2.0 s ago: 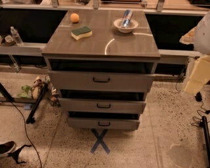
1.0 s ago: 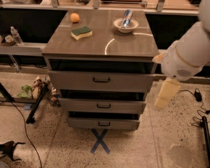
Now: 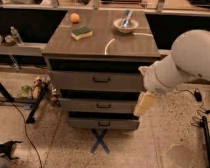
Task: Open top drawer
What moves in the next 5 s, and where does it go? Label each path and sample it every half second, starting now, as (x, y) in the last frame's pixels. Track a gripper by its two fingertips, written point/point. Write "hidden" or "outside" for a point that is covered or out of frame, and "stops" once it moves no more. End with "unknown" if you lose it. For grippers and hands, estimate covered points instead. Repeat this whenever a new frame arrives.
gray top drawer: (101, 77) (101, 77) (101, 77) (101, 77) (101, 77) (101, 77) (101, 77) (101, 78) (101, 81) (101, 82) (100, 84)
robot gripper with yellow fingers: (139, 69)/(136, 115) (133, 67)/(131, 110) (126, 66)/(125, 106) (121, 66)/(121, 103) (118, 68)/(120, 101) (117, 68)/(120, 100) (116, 70)/(120, 97) (117, 77)/(119, 89) (117, 81)/(118, 88) (117, 83)/(119, 89) (118, 86)/(120, 93)

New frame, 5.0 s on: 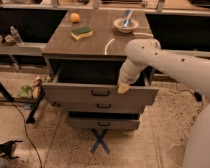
gray top drawer: (100, 84) (100, 84) (100, 86) (100, 87) (100, 87) (100, 87) (100, 87) (100, 87) (100, 87) (100, 87) (99, 89)
robot gripper with yellow fingers: (118, 86)/(120, 93) (119, 84)/(122, 97) (119, 80)/(124, 110) (120, 85)/(123, 100) (124, 87)/(125, 89) (123, 86)/(124, 87) (122, 84)/(123, 86) (121, 84)/(122, 85) (120, 84)/(121, 85) (119, 88)/(121, 90) (120, 93)/(121, 95)

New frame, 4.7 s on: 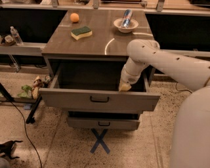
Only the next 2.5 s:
gray top drawer: (100, 87) (99, 90) (99, 93) (99, 94) stops
robot gripper with yellow fingers: (119, 89)/(121, 91) (120, 94)/(122, 96) (121, 98)/(123, 100) (122, 96)/(124, 98) (129, 83)/(131, 85) (142, 76)/(144, 78)

